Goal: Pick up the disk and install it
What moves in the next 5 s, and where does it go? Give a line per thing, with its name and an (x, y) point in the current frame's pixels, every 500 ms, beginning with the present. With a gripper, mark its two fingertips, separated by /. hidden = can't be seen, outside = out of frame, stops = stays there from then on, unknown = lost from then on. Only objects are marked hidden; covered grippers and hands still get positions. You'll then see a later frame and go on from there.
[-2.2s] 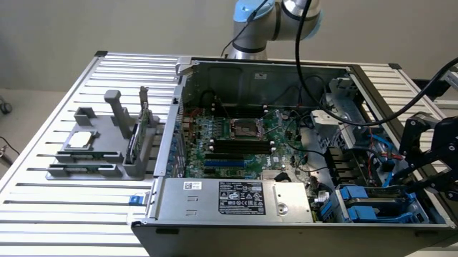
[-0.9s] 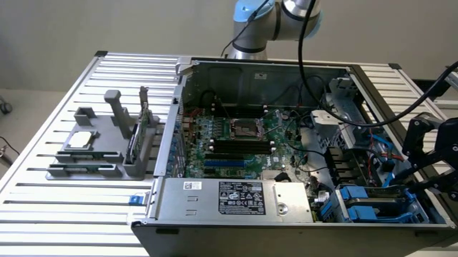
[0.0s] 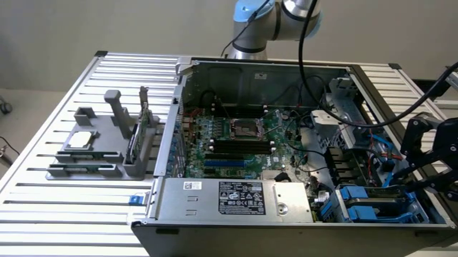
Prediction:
black two-finger gripper: (391, 180)/(405, 190) (390, 180)/(403, 190) (390, 180)/(401, 190) (391, 182)/(399, 189) (392, 183)/(398, 188) (393, 183)/(397, 186) (393, 180)/(397, 184) (392, 178)/(396, 182) (386, 178)/(390, 182) (383, 178)/(387, 183) (383, 180)/(387, 184)

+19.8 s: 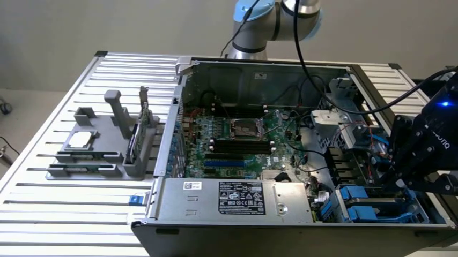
black two-finger gripper: (380, 183)/(384, 187) (380, 183)/(384, 187) (379, 183)/(383, 187) (379, 183)/(383, 187) (379, 183)/(383, 187) (379, 183)/(383, 187) (379, 183)/(383, 188) (379, 183)/(383, 188) (378, 183)/(384, 188) (380, 180)/(386, 187) (384, 174)/(391, 184)

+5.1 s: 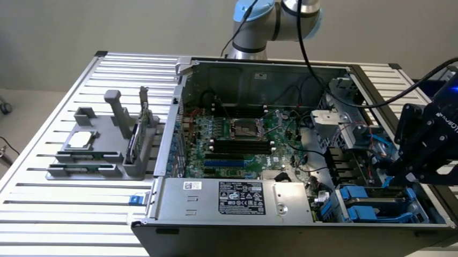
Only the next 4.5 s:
black two-finger gripper: (385, 173)/(392, 183) (382, 170)/(389, 181) (378, 167)/(386, 178) (375, 165)/(383, 175) (371, 162)/(380, 173) (371, 161)/(379, 172) (370, 160)/(379, 171) (370, 159)/(379, 171) stops

